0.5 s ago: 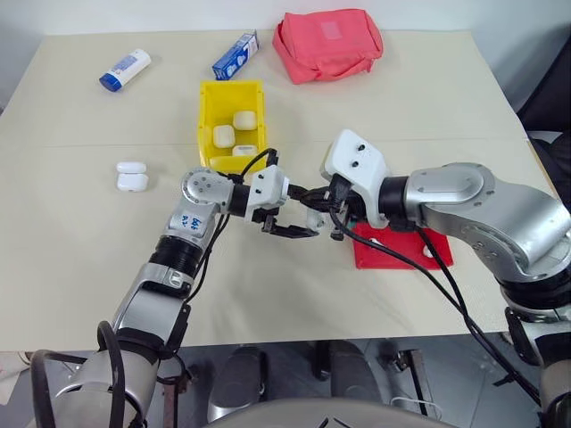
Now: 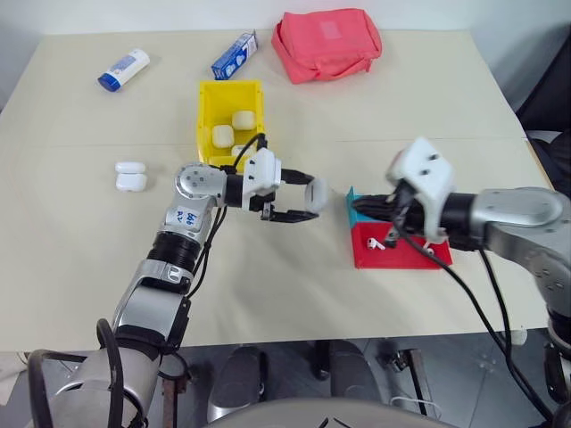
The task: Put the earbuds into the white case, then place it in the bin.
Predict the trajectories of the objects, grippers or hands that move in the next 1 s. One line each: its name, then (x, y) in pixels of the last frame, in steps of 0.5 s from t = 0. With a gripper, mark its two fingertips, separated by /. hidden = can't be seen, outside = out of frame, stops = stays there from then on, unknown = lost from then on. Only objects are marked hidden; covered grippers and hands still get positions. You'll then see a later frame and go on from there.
white earbud case: (316, 195) (288, 140) (262, 108)
left gripper: (319, 215)/(318, 180) (299, 158)/(284, 129) (277, 125)/(255, 102)
right gripper: (351, 206)/(352, 201) (384, 223)/(394, 189) (398, 228)/(414, 183)

